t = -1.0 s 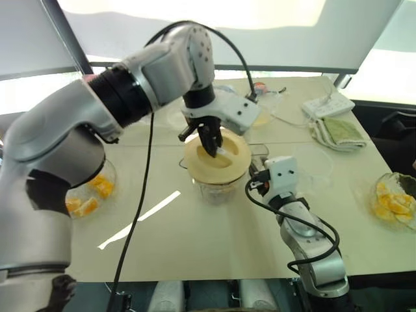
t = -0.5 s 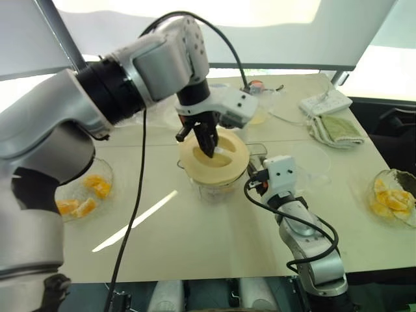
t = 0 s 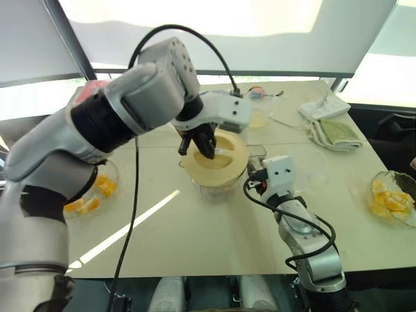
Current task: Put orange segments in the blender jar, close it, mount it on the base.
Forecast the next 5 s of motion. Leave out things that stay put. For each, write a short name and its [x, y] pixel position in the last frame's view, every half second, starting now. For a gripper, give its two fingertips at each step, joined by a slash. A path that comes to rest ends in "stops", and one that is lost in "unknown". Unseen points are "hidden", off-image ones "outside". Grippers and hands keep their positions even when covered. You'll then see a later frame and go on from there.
clear blender jar: [218, 175] [220, 174] [222, 174] [226, 177] [228, 173] [244, 171] [295, 74] [268, 69] [256, 78] [255, 84] [253, 85]
beige blender lid: [215, 158] [218, 156] [220, 156] [225, 160] [228, 155] [244, 151] [306, 31] [278, 24] [264, 36] [263, 47] [260, 48]
left gripper: [211, 159]/[214, 148] [214, 157]/[216, 147] [219, 157]/[218, 147] [224, 161]/[222, 151] [242, 140]/[232, 125] [190, 76]/[174, 55] [188, 148]/[175, 130] [195, 153]/[182, 134] [196, 153]/[182, 135] [195, 149]/[180, 131] [194, 149]/[179, 132]
right gripper: [248, 162]/[259, 159] [250, 160]/[260, 157] [252, 161]/[262, 158] [256, 162]/[265, 160] [260, 157]/[269, 155] [276, 159]/[287, 154] [337, 63]/[348, 56] [302, 56]/[312, 51] [289, 65]/[298, 61] [289, 73]/[299, 69] [288, 73]/[297, 69]

